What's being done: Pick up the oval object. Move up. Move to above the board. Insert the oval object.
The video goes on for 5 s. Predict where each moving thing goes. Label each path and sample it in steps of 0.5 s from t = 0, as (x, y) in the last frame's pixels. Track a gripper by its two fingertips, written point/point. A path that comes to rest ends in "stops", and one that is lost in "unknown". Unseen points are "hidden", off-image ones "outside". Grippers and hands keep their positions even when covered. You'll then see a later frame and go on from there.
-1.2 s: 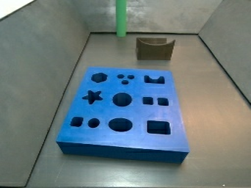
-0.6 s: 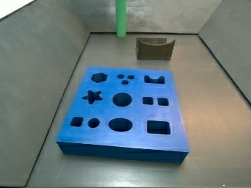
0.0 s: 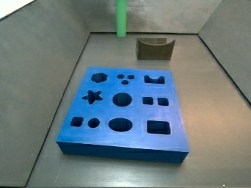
green oval peg: (121, 18) (121, 18) (121, 18) (121, 18) (121, 18) (121, 17) (122, 13) (121, 7) (119, 2) stops
gripper: outside (133, 5)/(113, 6) (132, 11)/(113, 12) (126, 13)/(118, 13) (127, 12)/(118, 13) (126, 11)/(117, 11) outside outside outside outside outside

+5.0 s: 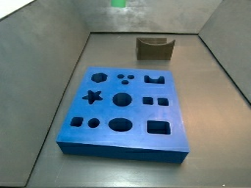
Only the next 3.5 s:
green oval peg: (118, 4) (119, 6) (120, 9) (121, 13) (121, 27) (122, 45) (122, 69) (122, 83)
gripper: outside outside outside outside outside (139, 24)/(111, 24) (140, 62)/(114, 63) (134, 79)/(111, 80)

